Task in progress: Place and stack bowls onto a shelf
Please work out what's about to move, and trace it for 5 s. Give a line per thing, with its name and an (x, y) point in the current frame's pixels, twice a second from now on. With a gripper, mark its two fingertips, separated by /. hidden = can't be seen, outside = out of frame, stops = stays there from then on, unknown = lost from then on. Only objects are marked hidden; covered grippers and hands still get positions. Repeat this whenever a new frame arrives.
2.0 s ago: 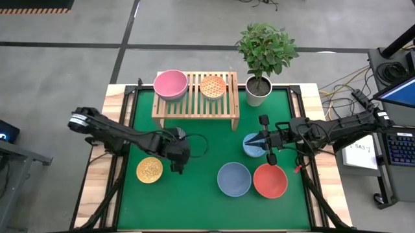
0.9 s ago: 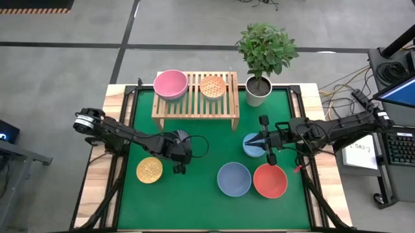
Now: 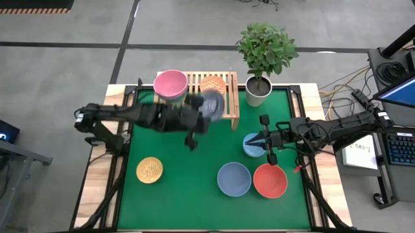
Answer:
blue and white striped bowl: (211, 105) (211, 78) (211, 80) (212, 82) stops
robot's left gripper: (210, 120)/(210, 120) (213, 93)/(213, 93) (212, 94)/(212, 94) (212, 94)/(212, 95) (211, 89)/(211, 96) (205, 110)/(205, 115) (186, 138)/(187, 144) (183, 141)/(184, 147) (182, 146)/(183, 152) (175, 157)/(176, 162) (161, 171)/(163, 178)
robot's right gripper: (245, 144)/(245, 144) (246, 144)/(246, 144) (246, 144)/(246, 144) (246, 144)/(246, 144) (246, 143)/(246, 143) (243, 141)/(243, 141) (236, 126)/(236, 126) (223, 90)/(223, 90) (215, 88)/(215, 88) (222, 102)/(222, 102) (231, 134)/(231, 134)

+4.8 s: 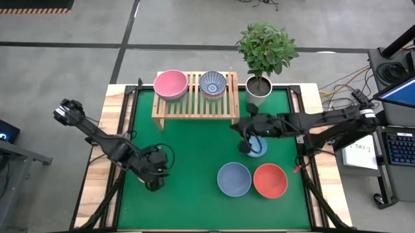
large slate blue bowl: (234, 179) (234, 179) (234, 179) (234, 179) (234, 179) (229, 179) (222, 177) (217, 175) (214, 173) (211, 172) (207, 170)
robot's left gripper: (167, 169)/(169, 175) (156, 171)/(158, 180) (166, 171)/(167, 180) (172, 167)/(173, 176) (182, 168)/(182, 178) (209, 168)/(207, 178) (216, 181)/(213, 191) (210, 183)/(207, 190) (209, 184)/(207, 187) (208, 187)/(208, 187) (201, 184)/(201, 184)
robot's right gripper: (229, 127)/(229, 127) (234, 137)/(234, 137) (234, 154)/(234, 154) (232, 164)/(232, 159) (230, 168)/(229, 161) (226, 164)/(226, 162) (218, 161)/(218, 160) (215, 159)/(215, 159) (215, 159)/(215, 159) (215, 162)/(215, 158) (222, 161)/(222, 152)

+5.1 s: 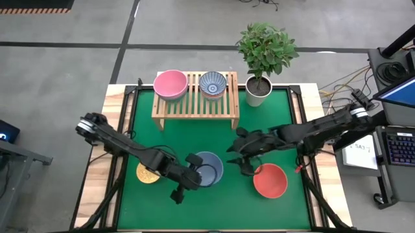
large slate blue bowl: (206, 169) (189, 136) (164, 74) (167, 75) (171, 82) stops
robot's left gripper: (199, 184)/(199, 184) (183, 156)/(183, 156) (167, 93)/(167, 93) (170, 89)/(170, 89) (174, 93)/(174, 93) (173, 92)/(174, 96) (169, 84)/(171, 89) (173, 86)/(173, 86) (175, 90)/(175, 91) (176, 106)/(176, 106) (176, 134)/(176, 134)
robot's right gripper: (226, 161)/(225, 152) (235, 158)/(233, 148) (234, 158)/(232, 148) (234, 158)/(232, 148) (234, 158)/(232, 148) (234, 158)/(232, 149) (234, 158)/(232, 149) (234, 158)/(232, 149) (234, 158)/(232, 149) (233, 152)/(233, 143) (238, 147)/(242, 141)

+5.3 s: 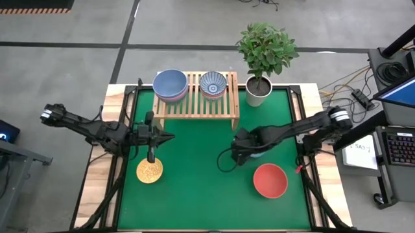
small light blue bowl: (255, 145) (255, 145) (252, 148) (216, 148) (210, 107) (215, 81) (214, 79) (213, 80) (212, 80) hidden (212, 80)
robot's right gripper: (241, 150)/(246, 144) (242, 157)/(246, 152) (244, 158)/(245, 158) (216, 170)/(216, 170) (206, 122)/(206, 121) (215, 92)/(215, 92) (213, 93)/(213, 93) (213, 93)/(213, 90) (208, 89)/(208, 86) (200, 87)/(200, 87) (207, 92)/(207, 92)

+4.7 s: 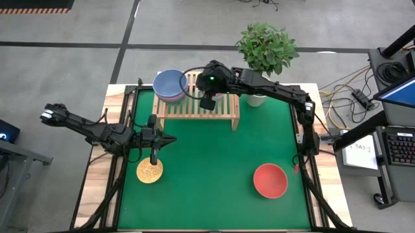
red bowl: (270, 181) (270, 181) (270, 181) (270, 181) (270, 180) (269, 180) (249, 173) (215, 153) (189, 112) (181, 79) (180, 70)
robot's left gripper: (177, 139)/(177, 139) (177, 139)/(177, 139) (177, 140)/(177, 140) (179, 141)/(179, 141) (179, 141)/(179, 141) (179, 141)/(179, 141) (178, 140)/(178, 140) (169, 137)/(169, 137) (163, 142)/(163, 142) stops
robot's right gripper: (201, 85)/(201, 85) (210, 106)/(210, 106) (221, 139)/(221, 139) (247, 173)/(247, 172) (255, 184)/(261, 179) (249, 187)/(254, 183) (247, 188)/(247, 188) (216, 175)/(216, 175) (190, 131)/(190, 131) (181, 93)/(181, 93) (179, 87)/(179, 87)

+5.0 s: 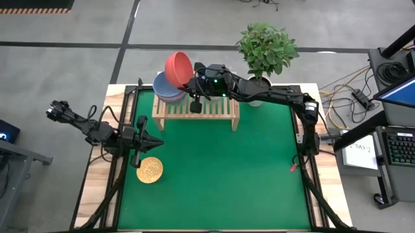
red bowl: (180, 70) (175, 75) (170, 80) stops
yellow patterned bowl: (149, 170) (149, 170) (149, 170) (149, 170) (149, 170) (149, 170) (149, 170) (150, 169) (158, 158) (177, 136) (195, 115)
robot's left gripper: (163, 142)/(163, 142) (163, 142)/(163, 142) (164, 143)/(164, 143) (170, 147)/(170, 147) (178, 154)/(178, 154) (174, 171)/(174, 171) (160, 173)/(164, 176) (160, 173)/(163, 175) (164, 177)/(164, 177) (183, 168)/(183, 168) (194, 135)/(194, 135)
robot's right gripper: (179, 87)/(179, 87) (179, 89)/(180, 85) (184, 104)/(184, 97) (206, 140)/(205, 135) (226, 153)/(225, 148) (242, 150)/(240, 145) (245, 149)/(243, 145) stops

